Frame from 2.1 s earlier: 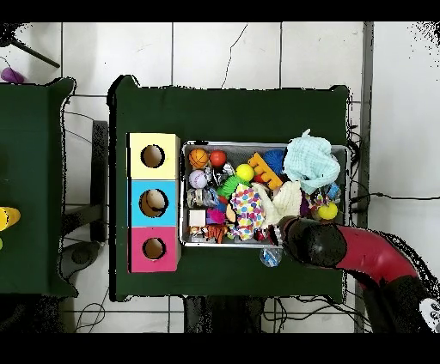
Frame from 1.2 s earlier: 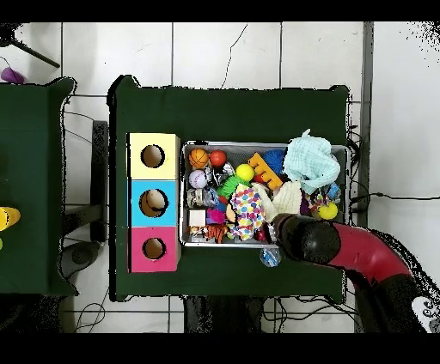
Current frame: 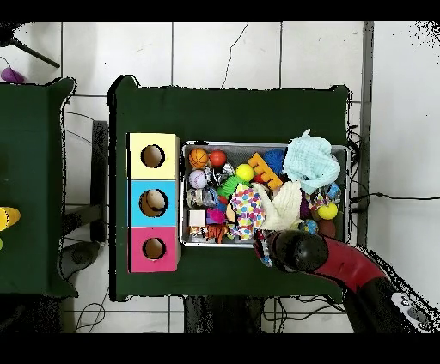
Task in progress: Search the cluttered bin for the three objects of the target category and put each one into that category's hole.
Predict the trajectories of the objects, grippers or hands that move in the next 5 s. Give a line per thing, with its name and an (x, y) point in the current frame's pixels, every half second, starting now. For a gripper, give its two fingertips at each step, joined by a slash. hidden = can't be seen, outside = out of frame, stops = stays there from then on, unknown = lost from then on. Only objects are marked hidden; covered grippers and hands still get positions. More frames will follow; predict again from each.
gripper: (261, 244)/(273, 241) (262, 243)/(275, 241) (272, 246)/(284, 244) (279, 259)/(292, 258) (273, 280)/(286, 280) (265, 284)/(278, 284) (256, 284)/(268, 283) (252, 283)/(265, 281) (254, 278)/(266, 277) (261, 265)/(273, 264) (266, 255)/(278, 253)

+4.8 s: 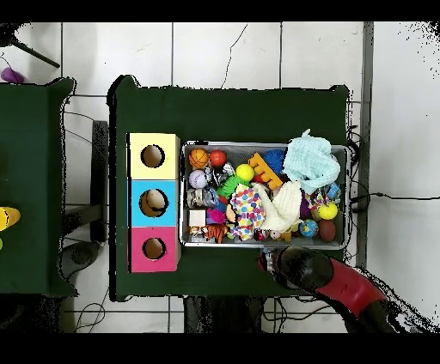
gripper: (265, 257)/(277, 256) (263, 255)/(275, 254) (263, 256)/(275, 255) (260, 260)/(271, 259) (250, 267)/(261, 266) (248, 270)/(254, 270) (252, 270)/(252, 270) (252, 269)/(252, 269) (262, 259)/(262, 259) (274, 249)/(274, 249) (278, 246)/(278, 246)

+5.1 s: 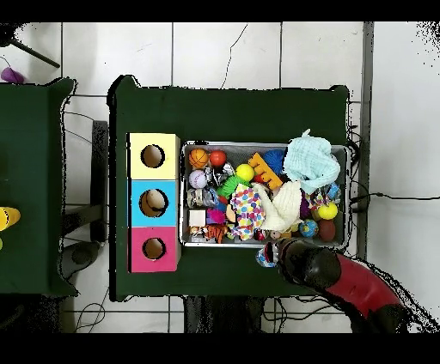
gripper: (279, 245)/(279, 245) (277, 245)/(277, 245) (272, 246)/(274, 246) (262, 248)/(274, 245) (262, 248)/(274, 246) (263, 248)/(275, 246) (271, 250)/(283, 247) (276, 249)/(288, 246) (275, 254)/(287, 252) (269, 262)/(281, 260) (258, 266)/(269, 263)

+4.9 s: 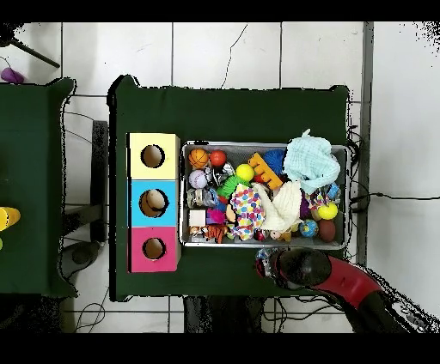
gripper: (260, 265)/(271, 263) (258, 265)/(268, 263) (259, 257)/(270, 255) (259, 255)/(270, 253) (259, 256)/(270, 253) (259, 256)/(270, 253) (256, 262)/(267, 259) (258, 260)/(258, 260) stops

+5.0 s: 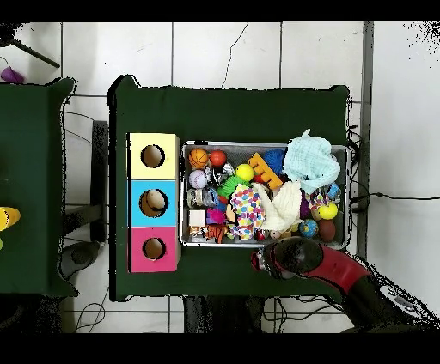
gripper: (258, 260)/(258, 260) (263, 258)/(263, 258) (276, 250)/(276, 250) (277, 249)/(277, 249) (278, 249)/(278, 249) (278, 249)/(278, 249) (278, 249)/(278, 249) (278, 249)/(278, 249) (278, 249)/(278, 249) (289, 236)/(289, 236) (291, 220)/(304, 216)

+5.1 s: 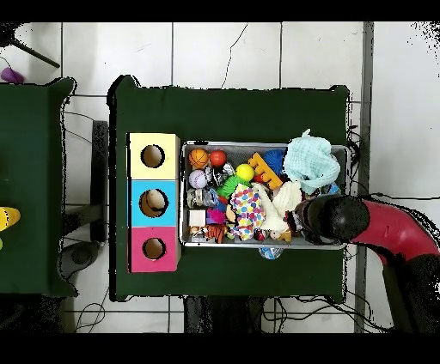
gripper: (293, 217)/(306, 213) (299, 214)/(306, 212) (311, 216)/(311, 216) (311, 220)/(311, 220) (308, 237)/(308, 237) (303, 250)/(303, 250) (295, 256)/(295, 256) (285, 253)/(285, 253) (285, 253)/(285, 253) (284, 253)/(284, 253) (281, 252)/(281, 252)

